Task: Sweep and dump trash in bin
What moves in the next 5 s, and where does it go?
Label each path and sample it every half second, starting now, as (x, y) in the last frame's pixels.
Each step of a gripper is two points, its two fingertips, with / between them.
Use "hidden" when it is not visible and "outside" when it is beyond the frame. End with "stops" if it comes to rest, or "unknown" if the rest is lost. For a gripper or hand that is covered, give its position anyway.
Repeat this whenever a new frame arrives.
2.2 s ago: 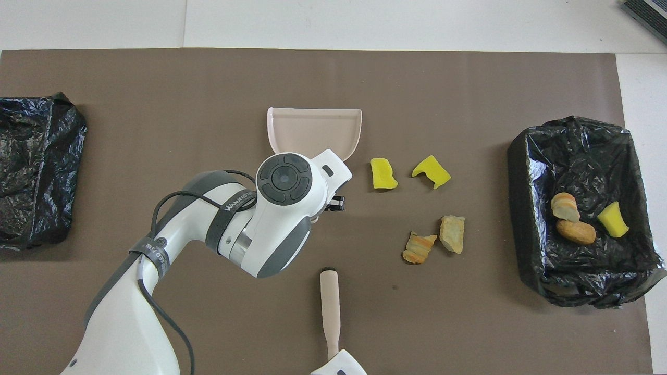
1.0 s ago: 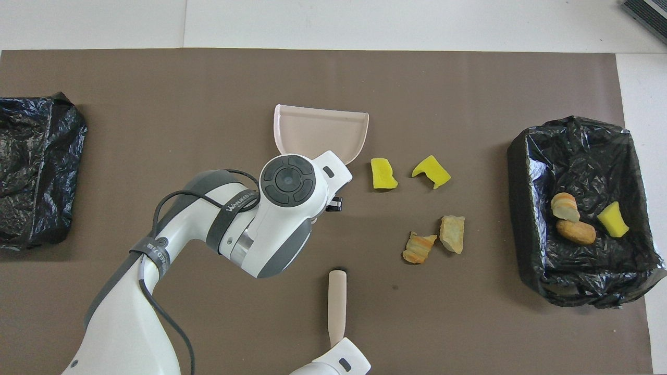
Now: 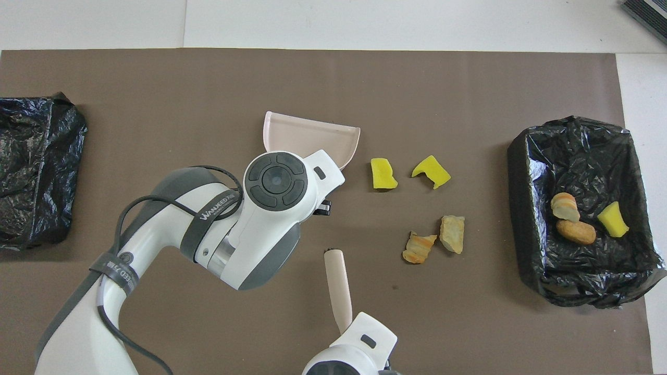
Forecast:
pale pink dustpan: (307, 171) (290, 170) (289, 176) (278, 189) (282, 192) (293, 192) (299, 192) (302, 197) (304, 202) stops
beige hand brush: (341, 305) (384, 275) (421, 254) (454, 231) (466, 223) (470, 221) (495, 206) (504, 207) (490, 215) (478, 217) (478, 217)
robot's left gripper: (292, 207)/(277, 204) (263, 213)/(248, 205) (241, 219)/(230, 207) (227, 226)/(218, 213) (229, 222)/(222, 209) (243, 222)/(238, 209) (244, 222)/(238, 209) (247, 225)/(242, 212) (246, 234)/(242, 221) (253, 239)/(242, 209) (256, 240)/(246, 212)
robot's right gripper: (379, 355)/(366, 360) (437, 316)/(425, 324) (498, 272)/(490, 283) (517, 242)/(513, 255) (512, 228)/(509, 241) (519, 229)/(517, 241) (543, 235)/(533, 243) (539, 253)/(526, 255) (508, 262)/(496, 263) (495, 260)/(483, 262) (497, 259)/(486, 261)

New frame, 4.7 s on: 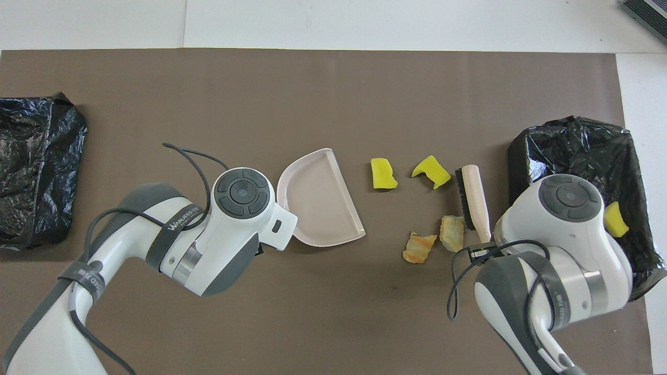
pale pink dustpan: (304, 204) (304, 204) (305, 206) (319, 234) (326, 246) (332, 266) (330, 269) (328, 268) (325, 264) stops
beige hand brush: (476, 217) (479, 218) (472, 221) (444, 232) (437, 233) (437, 239) (413, 250) (389, 260) (382, 261) (410, 257) (425, 252)
L-shaped yellow sponge chunk: (431, 171) (431, 171) (431, 171) (417, 170) stops
orange croissant piece: (419, 248) (419, 248) (419, 248) (404, 259) (401, 261) (401, 262) (392, 271) (383, 279) (381, 277) (381, 271) (381, 268)
pale bread piece: (452, 233) (455, 233) (454, 233) (425, 242) (419, 244) (419, 246) (398, 250) (381, 254) (385, 252) (385, 242) (386, 240)
robot's left gripper: (255, 239)/(244, 209) (257, 234)/(251, 218) (255, 233)/(251, 220) (265, 254)/(262, 241) (283, 294)/(279, 280) (286, 307)/(281, 294) (285, 307)/(280, 294) (280, 299)/(275, 286) (277, 293)/(272, 280) stops
robot's right gripper: (493, 260)/(482, 262) (501, 259)/(489, 261) (487, 265)/(475, 267) (456, 276)/(444, 277) (450, 284)/(438, 284) (448, 289)/(436, 290) (414, 306)/(402, 307) (398, 311)/(386, 312) (414, 313)/(402, 317) (449, 301)/(438, 307) (464, 290)/(453, 296)

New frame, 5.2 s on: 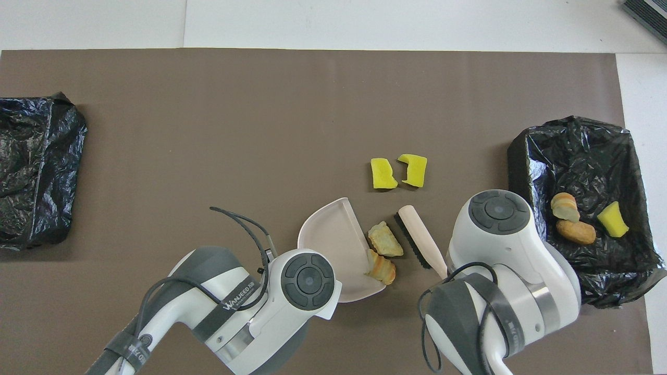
pale pink dustpan: (324, 259) (324, 259) (322, 259) (319, 249) (313, 227) (306, 217) (308, 210) (304, 204) stops
beige hand brush: (427, 250) (408, 255) (383, 257) (377, 242) (395, 210) (443, 193) (465, 186) (414, 198) (374, 209) (339, 214) (321, 214)
yellow sponge chunk: (384, 174) (384, 174) (384, 174) (384, 174) (384, 174) (384, 174) (384, 174) (360, 183) (335, 195) (316, 202) (303, 201)
L-shaped yellow sponge chunk: (414, 170) (414, 170) (414, 170) (414, 170) (414, 170) (414, 170) (414, 170) (383, 180) (353, 190) (327, 196) (308, 196)
orange croissant piece: (381, 268) (379, 271) (363, 276) (348, 271) (341, 251) (330, 242) (333, 237) (328, 229) (326, 226) (319, 226) (315, 224)
pale bread piece: (386, 240) (378, 242) (356, 248) (338, 241) (332, 214) (324, 203) (329, 198) (324, 193) (310, 195) (296, 200) (289, 192)
robot's left gripper: (277, 289)/(272, 276) (275, 288)/(270, 275) (274, 288)/(269, 274) (267, 277)/(262, 264) (260, 248)/(256, 235) (254, 233)/(251, 220) (253, 221)/(251, 208) (251, 220)/(249, 207) stops
robot's right gripper: (461, 285)/(451, 291) (424, 302)/(414, 307) (399, 307)/(388, 311) (394, 275)/(383, 278) (431, 247)/(420, 250) (485, 228)/(473, 230) (470, 229)/(459, 231) (421, 238)/(410, 240) (374, 256)/(363, 257) (343, 260)/(332, 259) (330, 259)/(319, 259)

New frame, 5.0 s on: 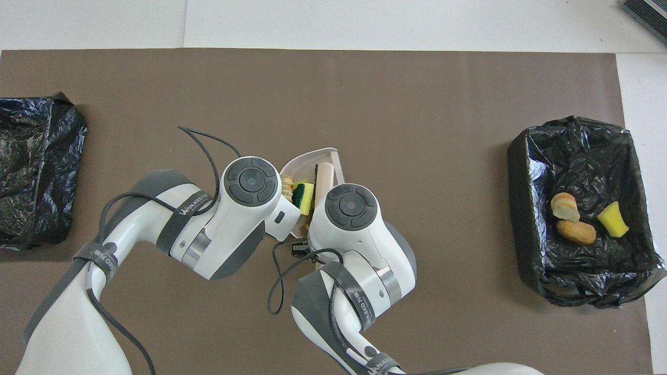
pale pink dustpan: (301, 201) (296, 198) (292, 195) (269, 179) (242, 173) (111, 144) (8, 138) (3, 154) hidden hidden hidden
beige hand brush: (321, 214) (348, 217) hidden hidden hidden (318, 281) (298, 326) (300, 328) stops
yellow sponge chunk: (302, 201) (304, 208) (302, 205) (277, 190) (252, 185) (132, 161) hidden hidden hidden hidden hidden
L-shaped yellow sponge chunk: (307, 196) (320, 194) (319, 192) (300, 177) (278, 171) (146, 145) (6, 140) hidden hidden hidden hidden
orange croissant piece: (315, 224) (320, 222) (321, 220) (301, 207) (278, 203) (144, 182) (8, 175) hidden hidden hidden hidden
pale bread piece: (289, 192) (296, 190) (293, 189) (270, 175) (245, 168) (129, 143) hidden hidden hidden hidden hidden
robot's left gripper: (248, 219)/(246, 206) (245, 216)/(242, 203) (241, 212)/(238, 200) (183, 192)/(181, 178) (64, 175)/(62, 159) outside outside outside outside outside outside
robot's right gripper: (330, 259)/(319, 259) (366, 264)/(355, 265) (393, 268)/(381, 270) (391, 295)/(378, 297) (339, 328)/(326, 329) (309, 363)/(297, 364) outside outside outside (332, 372)/outside (334, 365)/(292, 369)

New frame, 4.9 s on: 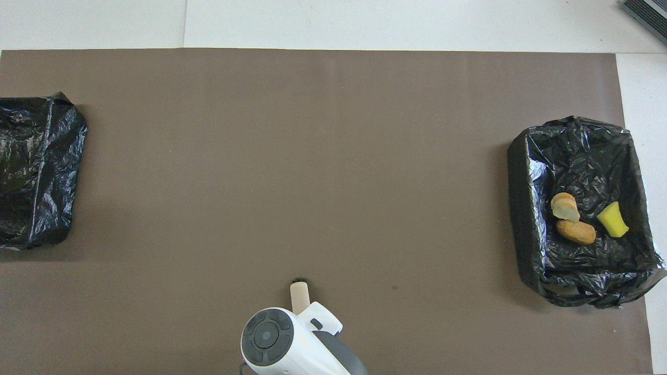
pale pink dustpan: hidden hidden hidden hidden (98, 100) (196, 122) (284, 172) (301, 190) (309, 199) (313, 195) (314, 189)
robot's left gripper: outside outside outside outside (90, 149)/(80, 135) (216, 197)/(203, 189) (282, 231)/(269, 227) (298, 244)/(286, 241) (306, 245)/(293, 243) (311, 235)/(298, 233) (312, 222)/(289, 219)
robot's right gripper: (334, 366)/(292, 369) (332, 355)/(290, 358) (365, 319)/(318, 320) (421, 267)/(372, 268) (500, 214)/(451, 219) (556, 198)/(506, 202) (578, 202)/(524, 205) (595, 198)/(537, 202) (597, 191)/(538, 196) stops

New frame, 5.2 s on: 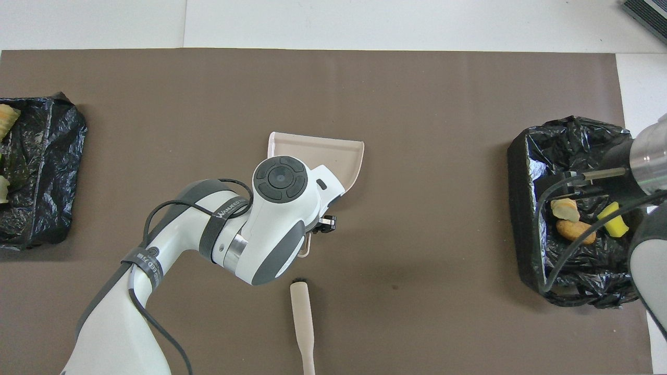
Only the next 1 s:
robot's left gripper: (305, 209)/(271, 204) (220, 185)/(177, 171) (140, 180)/(88, 160)

